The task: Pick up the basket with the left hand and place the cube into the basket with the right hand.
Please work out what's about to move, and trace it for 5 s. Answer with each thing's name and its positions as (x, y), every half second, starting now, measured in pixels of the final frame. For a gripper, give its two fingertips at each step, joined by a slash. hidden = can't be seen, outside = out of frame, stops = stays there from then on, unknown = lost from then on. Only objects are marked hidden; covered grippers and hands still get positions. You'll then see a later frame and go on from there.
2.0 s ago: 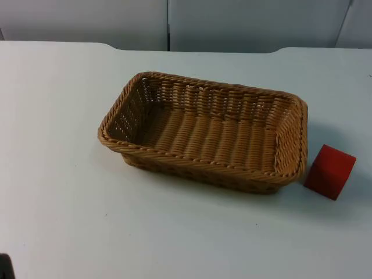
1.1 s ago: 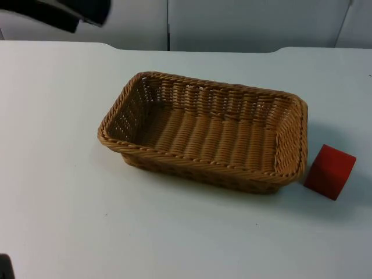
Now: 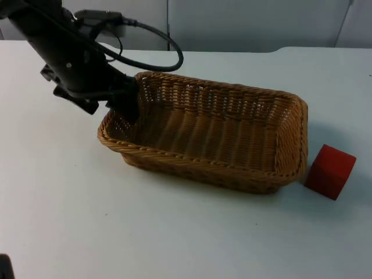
brown wicker basket: (205, 133) (182, 105) (169, 80) (167, 79) (165, 94) (169, 92) (180, 81) (188, 73) (188, 71) (182, 74) (173, 81)
robot's left gripper: (102, 112)/(134, 119) (114, 116)/(120, 116) (86, 84)/(93, 82) (78, 77)/(85, 75) (77, 90)/(84, 89) (77, 90)/(84, 88) (96, 80)/(102, 78) (98, 76)/(105, 74) (98, 75)/(105, 73) (96, 73)/(103, 71) (93, 70)/(99, 68)
robot's right gripper: outside outside outside outside outside outside outside outside (343, 115)/outside (326, 171)/(361, 148) (313, 184)/(346, 164)

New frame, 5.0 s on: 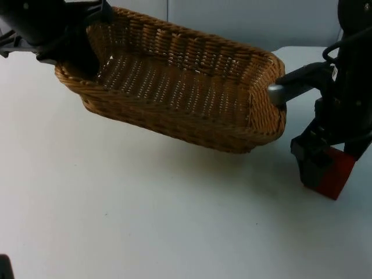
brown wicker basket: (173, 81) (173, 78) (176, 73) (180, 70) (180, 69) (179, 70) (183, 73) (193, 78) (203, 83) (216, 87) (233, 87)
red cube: (330, 172) (333, 160) (342, 86) (291, 0) (217, 18) (199, 56) (199, 77) (207, 82) (216, 86) (230, 102) (254, 135)
robot's left gripper: (93, 70)/(99, 68) (92, 68)/(99, 67) (95, 67)/(102, 65) (95, 67)/(102, 65) (95, 67)/(102, 65) (95, 67)/(101, 65) (95, 67)/(101, 65) (95, 67)/(101, 65) (96, 69)/(103, 67) (135, 106)/(141, 104) (116, 120)/(144, 113)
robot's right gripper: (313, 184)/(346, 164) (321, 178)/(343, 165) (333, 92)/(358, 77) outside (215, 12)/(238, 19) (196, 17)/(225, 27) outside outside stops

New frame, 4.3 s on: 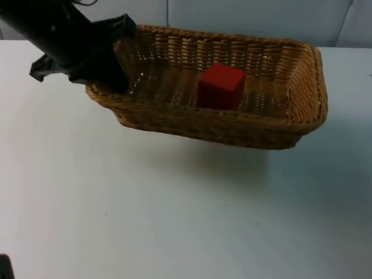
brown wicker basket: (209, 87) (226, 87) (244, 87) (254, 74) (247, 68) (245, 121) (234, 132) (234, 137) (228, 136) (222, 134) (219, 133)
red cube: (221, 89) (244, 122) (268, 154) (288, 161) (296, 130) (296, 168) (287, 164) (284, 166) (277, 164) (268, 162) (265, 161)
robot's left gripper: (129, 93)/(135, 91) (119, 117)/(141, 111) (145, 79)/(162, 75) outside outside (168, 60)/(175, 61) (156, 101)/(162, 102) (135, 101)/(160, 109) (108, 76)/(142, 92) (168, 26)/(185, 33) outside

